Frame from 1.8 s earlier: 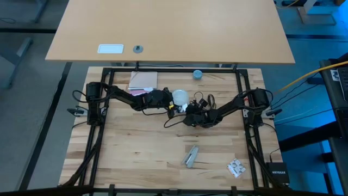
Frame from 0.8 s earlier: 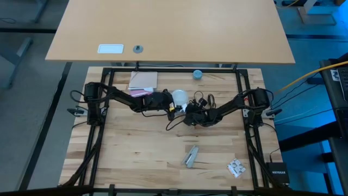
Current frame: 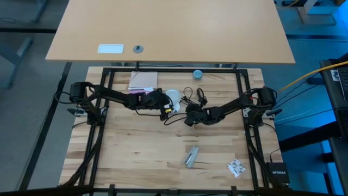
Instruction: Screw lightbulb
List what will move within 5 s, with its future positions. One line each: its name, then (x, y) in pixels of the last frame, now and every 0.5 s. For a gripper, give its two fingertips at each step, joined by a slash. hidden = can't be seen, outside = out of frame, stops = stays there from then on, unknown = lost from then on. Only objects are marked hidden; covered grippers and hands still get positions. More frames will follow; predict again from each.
white lightbulb: (172, 97) (169, 94) (169, 94) (166, 93) (163, 91) (159, 88) (163, 92) (165, 95) (166, 98) (169, 107) (171, 112)
chrome lamp base: (172, 106) (170, 103) (170, 103) (167, 103) (165, 102) (163, 99) (164, 101) (166, 104) (167, 107) (169, 115) (170, 120)
black bundled power cord: (194, 97) (190, 95) (190, 95) (187, 95) (185, 94) (182, 91) (175, 86) (170, 84) (168, 85) (171, 92) (174, 97)
robot's left gripper: (170, 101)/(172, 109) (168, 96)/(171, 105) (169, 96)/(172, 103) (163, 97)/(166, 103) (161, 97)/(165, 102) (157, 92)/(163, 98) (158, 97)/(164, 103) (162, 104)/(167, 111) (162, 104)/(166, 111) (166, 117)/(168, 125) (167, 119)/(168, 127)
robot's right gripper: (189, 107)/(189, 107) (189, 108)/(189, 107) (189, 108)/(189, 107) (189, 108)/(189, 107) (188, 108)/(188, 108) (188, 109)/(188, 108) (188, 109)/(188, 109) (187, 111)/(188, 110) (187, 110)/(187, 110) (176, 116)/(176, 115) (174, 123)/(174, 123)

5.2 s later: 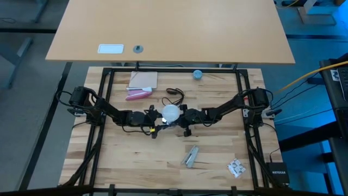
robot's left gripper: (167, 118)/(168, 126) (167, 118)/(169, 125) (166, 117)/(168, 123) (160, 117)/(163, 123) (156, 118)/(160, 124) (157, 118)/(160, 124) (153, 117)/(153, 123) (141, 116)/(141, 122) stops
robot's right gripper: (175, 123)/(175, 122) (175, 123)/(175, 123) (176, 123)/(176, 123) (176, 123)/(176, 123) (173, 121)/(173, 120) (177, 118)/(177, 117) (188, 111)/(188, 110) stops

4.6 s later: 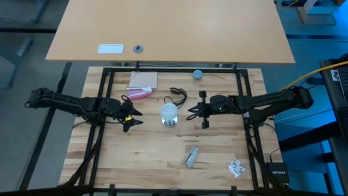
robot's left gripper: (142, 115)/(143, 122) (142, 115)/(142, 122) (142, 115)/(142, 122) (142, 115)/(142, 122) (142, 115)/(142, 122) (142, 115)/(142, 122) (142, 115)/(142, 122) (143, 114)/(143, 122) (143, 114)/(144, 122) (146, 114)/(147, 121) (152, 116)/(153, 124)

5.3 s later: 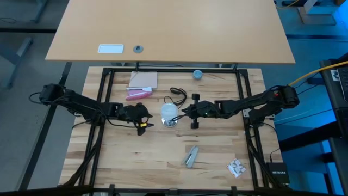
robot's left gripper: (152, 117)/(154, 125) (156, 116)/(157, 123) (156, 117)/(157, 125) (162, 118)/(162, 126) stops
robot's right gripper: (182, 110)/(182, 110) (182, 113)/(182, 112) (175, 120)/(175, 112) (172, 119)/(173, 111) (174, 125)/(173, 117) (180, 117)/(181, 108) (170, 120)/(171, 112) (166, 122)/(166, 113) (165, 121)/(166, 113) (163, 119)/(164, 111) (160, 120)/(161, 113)

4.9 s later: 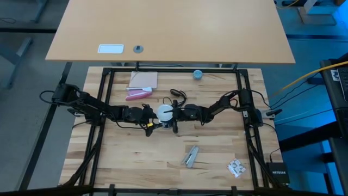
robot's left gripper: (161, 118)/(163, 125) (161, 118)/(162, 126) (155, 120)/(158, 127) (155, 121)/(157, 127) (159, 122)/(160, 127) (159, 120)/(160, 123) (159, 124)/(159, 125) (159, 125)/(159, 127) (159, 125)/(160, 128) (160, 125)/(161, 128) (163, 123)/(164, 127)
robot's right gripper: (161, 121)/(161, 113) (160, 119)/(161, 114) (160, 118)/(160, 113) (159, 118)/(159, 113) (159, 118)/(159, 113) (159, 119)/(159, 114) (160, 120)/(160, 115) (160, 121)/(160, 114) (166, 119)/(165, 112) stops

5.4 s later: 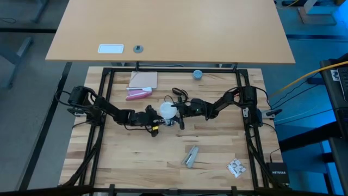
black bundled power cord: (178, 97) (178, 97) (178, 97) (179, 97) (181, 96) (184, 96) (187, 102) (190, 108) (191, 110) (191, 112) (193, 124)
robot's left gripper: (164, 119)/(165, 122) (164, 120)/(165, 123) (164, 124)/(165, 127) (163, 124)/(164, 128) (162, 118)/(163, 121) (162, 115)/(163, 118) (160, 108)/(162, 111) (162, 117)/(163, 120) (160, 123)/(161, 126) (163, 122)/(164, 125) (161, 114)/(163, 117)
robot's right gripper: (166, 118)/(166, 111) (166, 117)/(166, 112) (166, 117)/(166, 112) (166, 117)/(166, 112) (165, 117)/(165, 111) (165, 118)/(165, 112) (167, 124)/(165, 119) (166, 123)/(165, 118) (165, 119)/(165, 114) (165, 119)/(165, 114) (166, 122)/(165, 117)

